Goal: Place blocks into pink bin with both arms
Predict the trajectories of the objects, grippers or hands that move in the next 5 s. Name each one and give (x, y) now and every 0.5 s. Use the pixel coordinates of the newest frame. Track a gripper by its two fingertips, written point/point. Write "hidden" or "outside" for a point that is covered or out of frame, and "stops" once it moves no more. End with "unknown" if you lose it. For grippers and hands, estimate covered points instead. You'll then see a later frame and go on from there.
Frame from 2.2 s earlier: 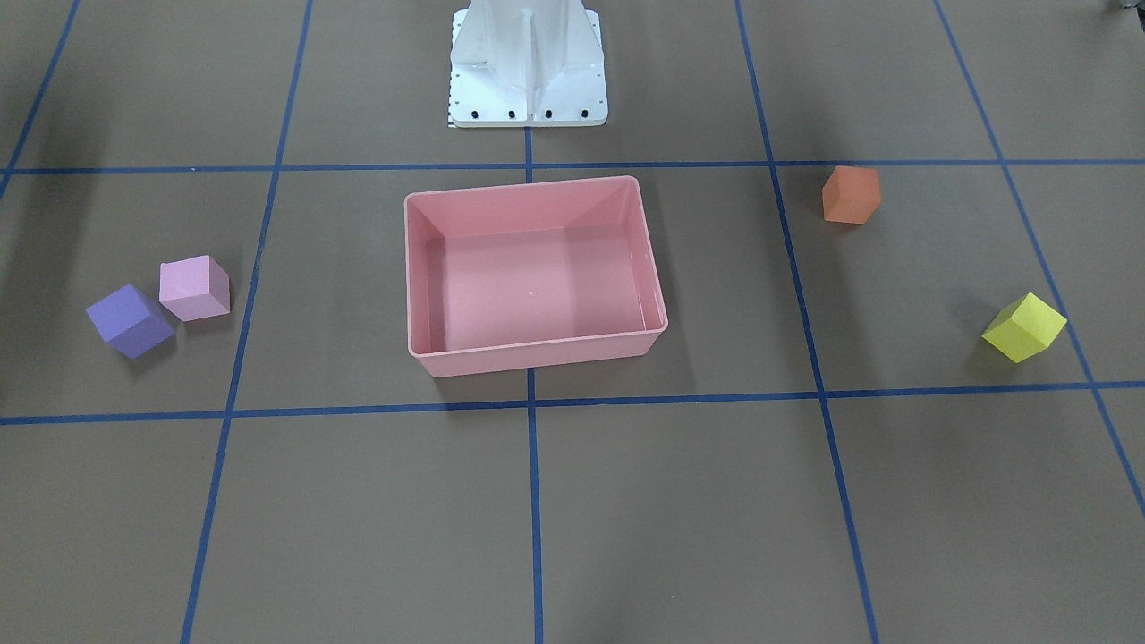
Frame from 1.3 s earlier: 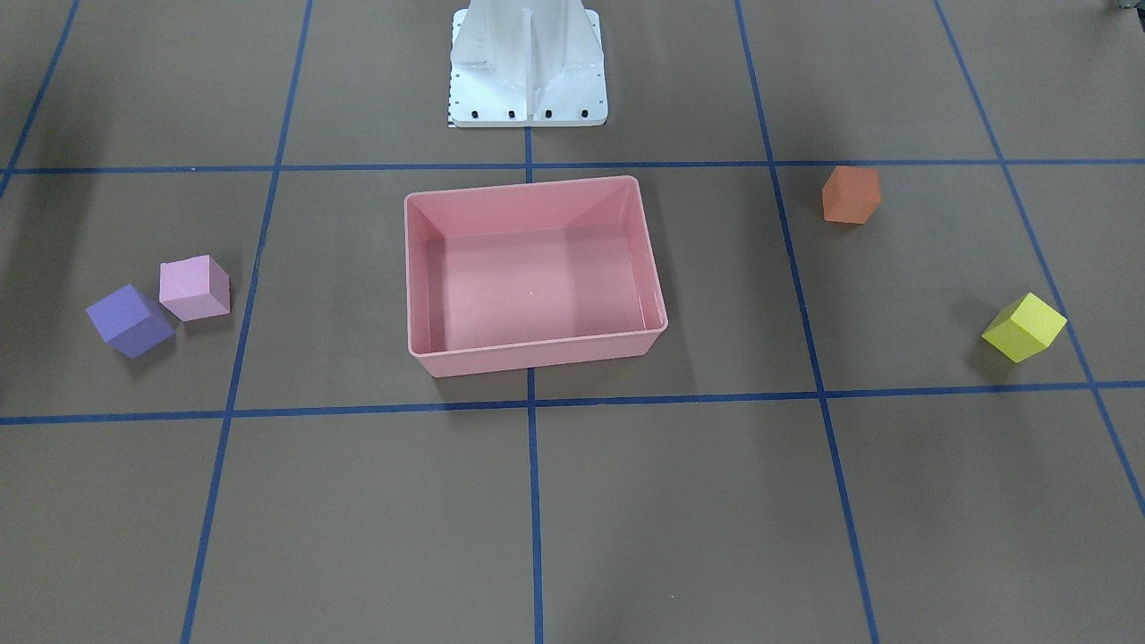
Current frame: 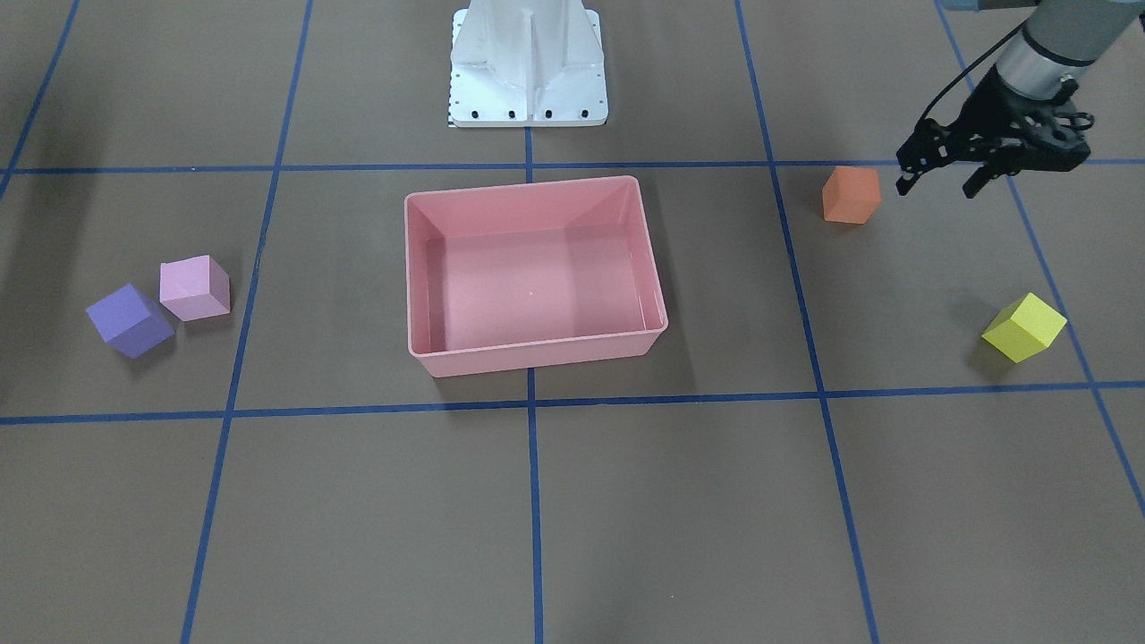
orange block: (852, 195) (852, 195) (852, 195) (850, 191) (847, 187) (845, 183) (836, 180) (763, 177) (675, 174) (596, 171) (580, 168)
robot's left gripper: (966, 196)/(903, 193) (907, 191)/(848, 190) (895, 192)/(837, 190) (892, 193)/(834, 191) (882, 195)/(826, 192) (865, 183)/(827, 180) (861, 171)/(823, 171) (777, 167)/(733, 174) (677, 158)/(632, 169) (609, 158)/(564, 170) (588, 154)/(543, 167)
robot's right gripper: outside outside outside outside outside outside outside outside (112, 280)/(37, 303) (131, 278)/(60, 309) (126, 280)/(59, 316)

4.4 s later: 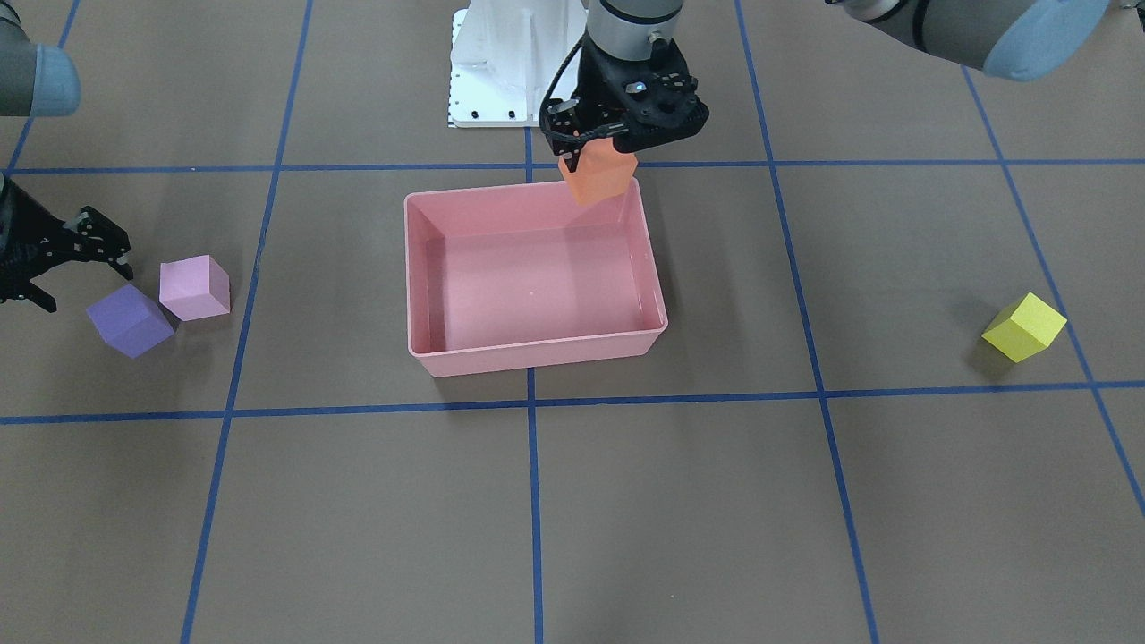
orange block: (598, 172) (582, 168) (566, 165) (558, 185) (551, 209) (546, 231) (546, 241) stops
purple block: (129, 320) (129, 320) (129, 320) (129, 321) (130, 323) (131, 324) (134, 321) (104, 311) (137, 290) (200, 272) (309, 259)
robot's left gripper: (616, 157)/(571, 170) (588, 154)/(544, 167) (584, 152)/(540, 165) (562, 167)/(519, 179) (548, 191)/(506, 204) (556, 187)/(492, 205) (565, 178)/(496, 192) (705, 189)/(629, 190) (936, 250)/(856, 227) (1048, 317)/(974, 280) (1086, 329)/(1017, 294)
robot's right gripper: (131, 278)/(60, 308) (126, 280)/(59, 315) (138, 289)/(74, 326) (145, 299)/(82, 335) (153, 302)/(91, 338) (152, 310)/(105, 338) (153, 308)/(115, 333) (125, 296)/(82, 322) (135, 271)/(86, 295) (240, 257)/(189, 273) (365, 245)/(317, 256)

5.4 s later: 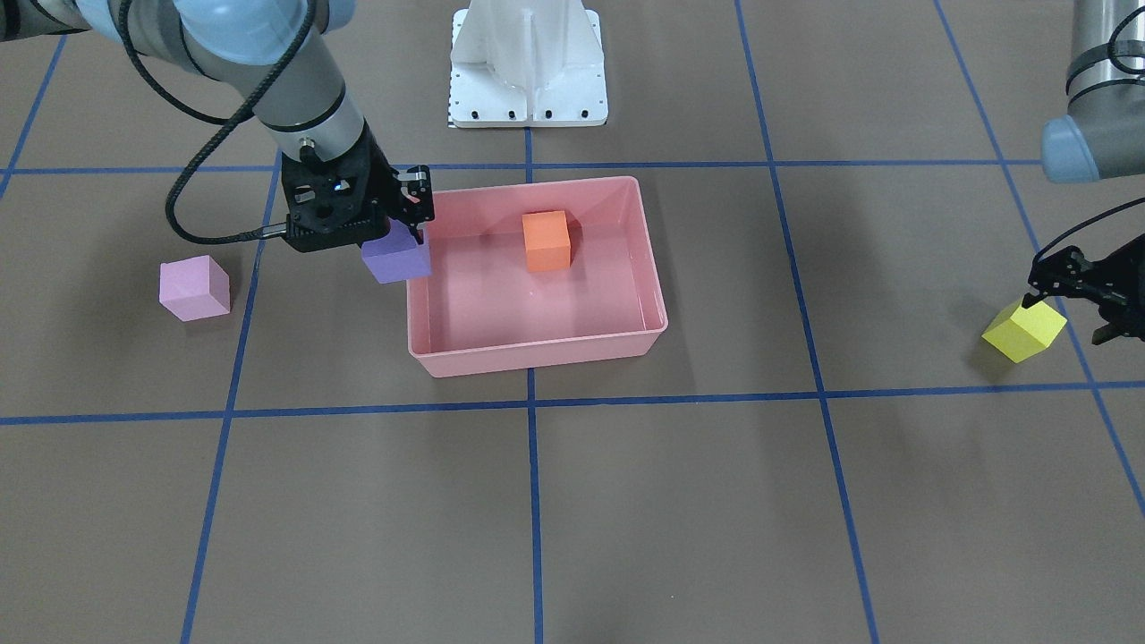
purple block: (394, 249) (445, 260) (459, 256) (466, 253) (469, 253) (476, 263) (484, 278) (492, 293) stops
yellow block: (1023, 327) (1023, 327) (1023, 327) (1023, 327) (1023, 327) (1023, 327) (1022, 325) (1022, 324) (1013, 309) (1001, 288) (989, 268)
robot's left gripper: (1094, 338)/(1028, 304) (1096, 333)/(1032, 300) (1096, 330)/(1033, 298) (1097, 341)/(1034, 312) (1095, 342)/(1032, 315) (1092, 339)/(1030, 313) (1069, 336)/(1009, 309) (1055, 331)/(998, 304) (1047, 330)/(990, 303) (1036, 329)/(998, 312) (1013, 291)/(976, 275)
robot's right gripper: (421, 241)/(374, 250) (472, 256)/(428, 264) (484, 251)/(441, 259) (491, 249)/(448, 256) (493, 248)/(450, 256) (502, 243)/(437, 254) (503, 241)/(435, 253) (502, 241)/(434, 253) (501, 240)/(433, 253) (502, 239)/(433, 251) (431, 243)/(358, 257)

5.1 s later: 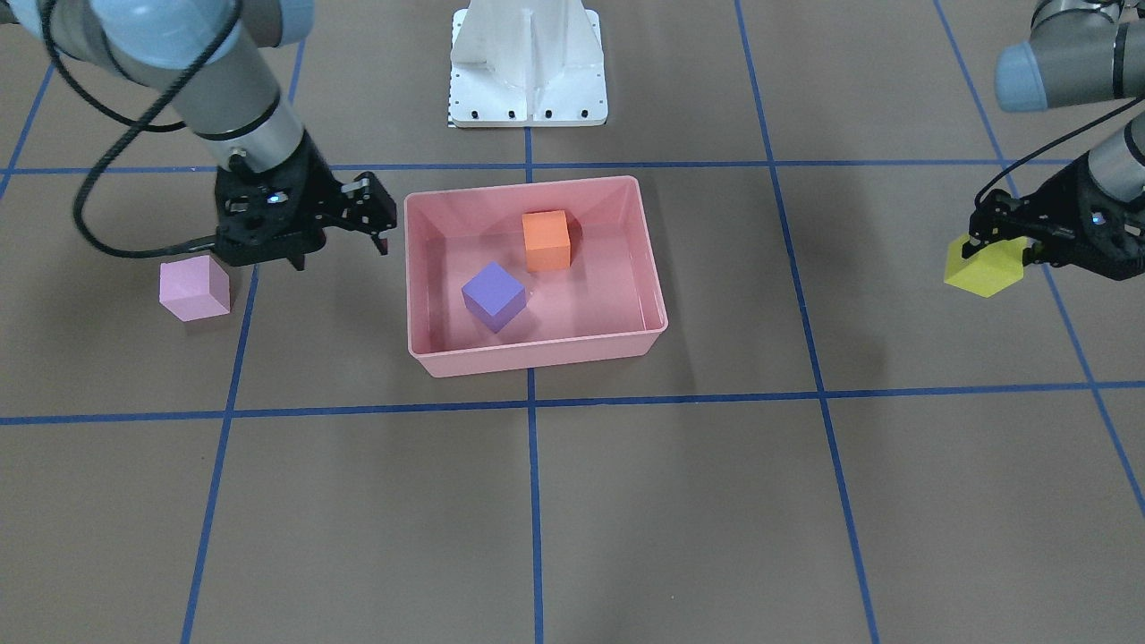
yellow block: (986, 263) (847, 217) (708, 171) (633, 152) (603, 152) (574, 152) (558, 177) (544, 206) (539, 212) stops
pink block: (193, 288) (193, 288) (193, 288) (194, 288) (195, 288) (197, 288) (200, 290) (204, 292) (201, 285) (261, 265) (354, 239)
robot's left gripper: (1005, 272)/(967, 257) (915, 203)/(872, 196) (711, 161)/(668, 157) (631, 156)/(589, 154) (597, 156)/(555, 155) (592, 154)/(550, 153) (586, 152)/(544, 150) (584, 155)/(525, 150) (590, 155)/(521, 149) (638, 177)/(565, 166) (833, 221)/(757, 203)
robot's right gripper: (393, 250)/(318, 265) (259, 271)/(181, 292) (209, 268)/(133, 290) (191, 280)/(118, 300) (213, 276)/(144, 293) (230, 270)/(164, 287) (232, 275)/(171, 291) (227, 280)/(183, 292) (222, 276)/(177, 289) (262, 256)/(216, 272) (374, 225)/(326, 237)

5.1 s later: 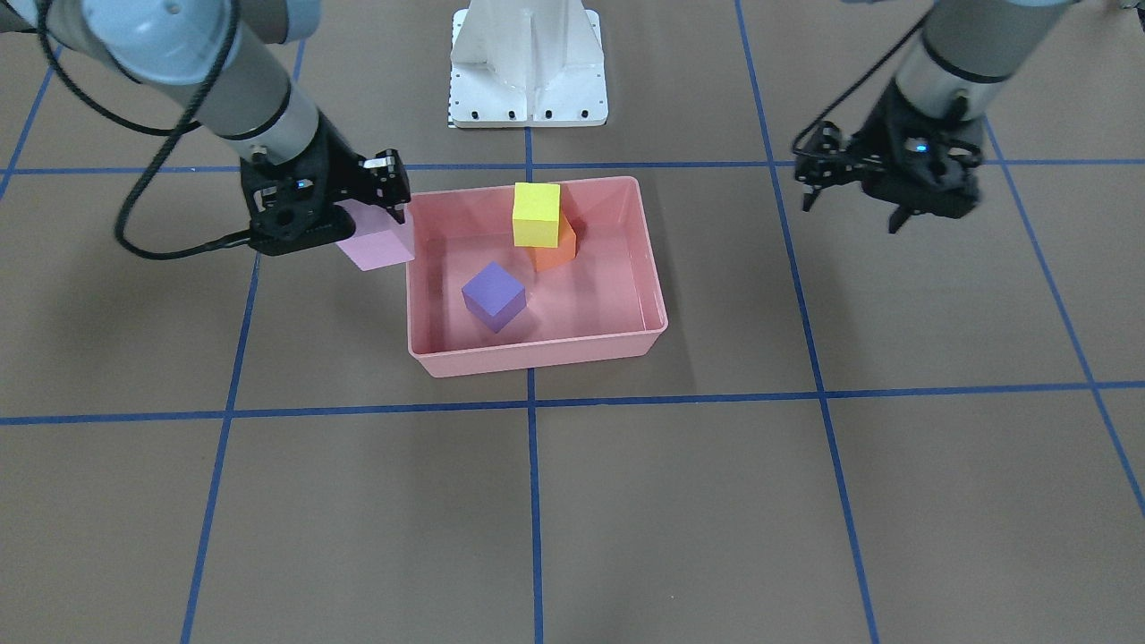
pink block: (376, 233) (445, 248) (514, 264) (550, 268) (579, 269) (605, 270) stops
robot's left gripper: (889, 230)/(811, 209) (1087, 261)/(1002, 233) outside/(1068, 242) outside/(1076, 242) outside/(1095, 242) outside/(1111, 239) outside outside outside stops
robot's right gripper: (403, 220)/(355, 231) (511, 228)/(465, 237) (551, 239)/(500, 247) (555, 232)/(485, 245) (415, 241)/(341, 248) (226, 303)/(143, 305) outside outside outside outside outside

